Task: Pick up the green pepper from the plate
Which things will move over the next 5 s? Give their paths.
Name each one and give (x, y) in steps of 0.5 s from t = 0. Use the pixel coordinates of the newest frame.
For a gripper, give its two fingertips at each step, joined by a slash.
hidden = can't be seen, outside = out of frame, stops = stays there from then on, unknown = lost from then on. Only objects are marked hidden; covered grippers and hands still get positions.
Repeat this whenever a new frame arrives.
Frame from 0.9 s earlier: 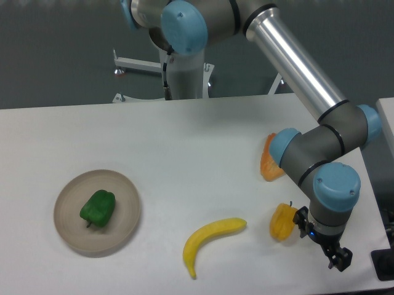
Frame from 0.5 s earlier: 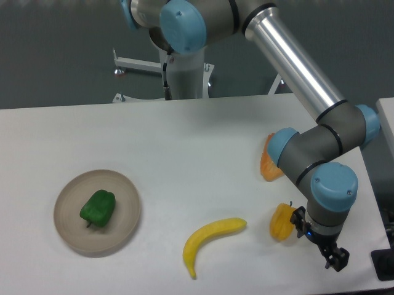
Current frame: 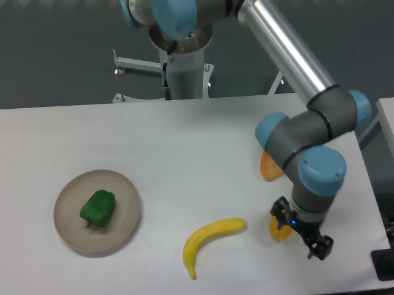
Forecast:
green pepper: (98, 208) (98, 208) (98, 208) (98, 208) (98, 208) (98, 208) (98, 208) (98, 208) (97, 208) (104, 211) (164, 213)
gripper: (310, 255)/(282, 228) (251, 220)/(217, 202) (186, 206)/(150, 194) (141, 208)/(107, 196) (125, 208)/(93, 195) (118, 208)/(87, 195) (116, 209)/(85, 195) (115, 210)/(84, 197) (107, 209)/(91, 202) (105, 210)/(93, 205) (173, 212)/(160, 207)

